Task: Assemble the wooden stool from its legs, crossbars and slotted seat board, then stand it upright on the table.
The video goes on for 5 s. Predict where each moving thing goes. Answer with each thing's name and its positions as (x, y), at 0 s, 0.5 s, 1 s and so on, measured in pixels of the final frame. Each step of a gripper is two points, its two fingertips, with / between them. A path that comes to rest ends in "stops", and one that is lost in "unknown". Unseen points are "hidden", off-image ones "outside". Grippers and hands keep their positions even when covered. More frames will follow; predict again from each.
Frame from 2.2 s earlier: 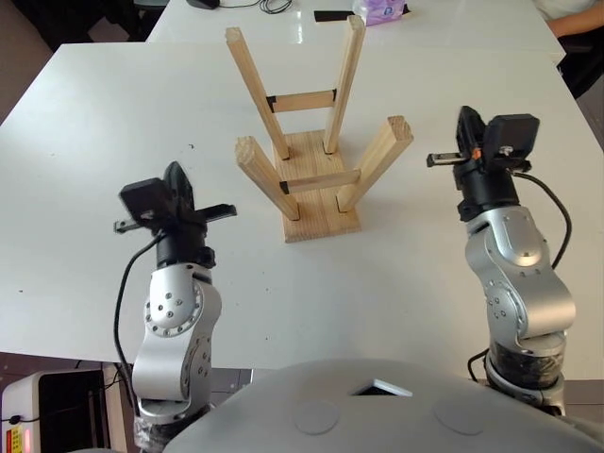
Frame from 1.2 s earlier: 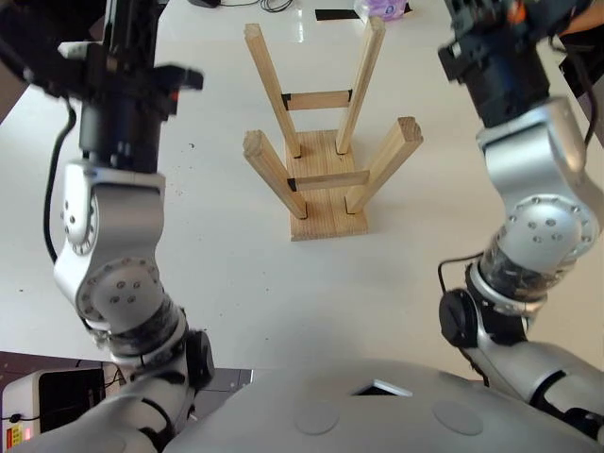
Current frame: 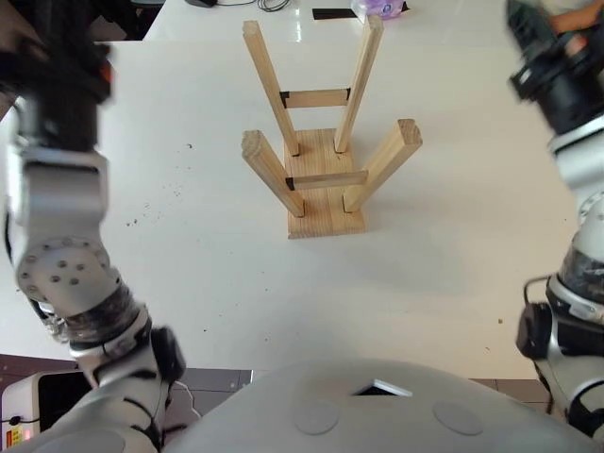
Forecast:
wooden stool: (327, 146) (317, 152) (307, 158) (310, 160) (311, 160) (325, 174) (343, 181) stops
left gripper: outside outside (295, 205)/(293, 202) (292, 210)/(290, 206) (293, 217)/(293, 213) (292, 198)/(291, 195) (311, 208)/(310, 205) (237, 208)/(236, 205) (260, 239)/(259, 237) (270, 248)/(269, 245) (261, 246)/(260, 242)
right gripper: (509, 0)/(513, 0) (423, 102)/(426, 100) (337, 204)/(338, 201) (355, 176)/(356, 173) (394, 108)/(394, 105) (371, 168)/(372, 165) (387, 184)/(388, 181) (437, 193)/(438, 190) (415, 231)/(416, 228) (408, 240)/(409, 237) (418, 242)/(419, 239)

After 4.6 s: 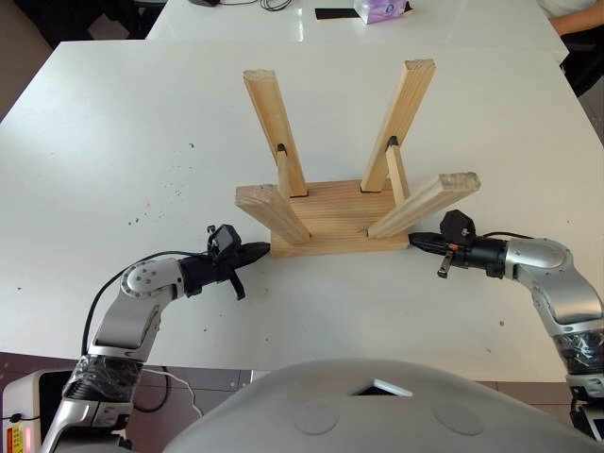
wooden stool: (345, 182) (344, 177) (342, 172) (349, 173) (349, 177) (348, 178) (348, 178) (348, 178) (344, 178) (347, 179) (348, 168)
left gripper: (270, 248)/(269, 245) (259, 245)/(258, 242) (248, 242)/(247, 238) (259, 230)/(258, 227) (259, 225)/(257, 221) (260, 240)/(255, 230) (265, 261)/(257, 241) (279, 252)/(270, 226) (288, 246)/(281, 229) (285, 251)/(278, 235) (270, 235)/(263, 225)
right gripper: (409, 240)/(410, 237) (421, 243)/(422, 239) (433, 245)/(434, 242) (441, 229)/(442, 225) (440, 224)/(441, 220) (429, 233)/(433, 222) (415, 245)/(423, 225) (406, 250)/(415, 225) (393, 245)/(402, 228) (404, 246)/(414, 228) (426, 224)/(435, 213)

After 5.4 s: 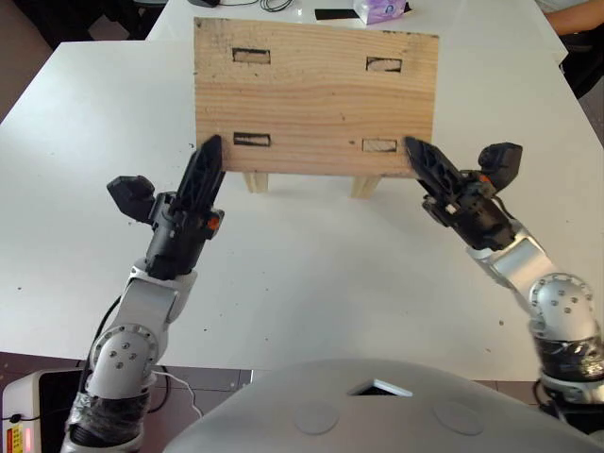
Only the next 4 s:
wooden stool: (315, 108) (337, 80) (331, 103) (343, 102) stops
left gripper: (218, 135)/(223, 154) (229, 64)/(240, 93) (244, 78)/(251, 101) (170, 43)/(191, 83) (127, 8)/(133, 21) outside outside outside outside
right gripper: (407, 137)/(411, 156) (444, 45)/(432, 81) (419, 73)/(411, 101) (494, 26)/(465, 69) (517, 0)/(511, 11) outside outside outside outside

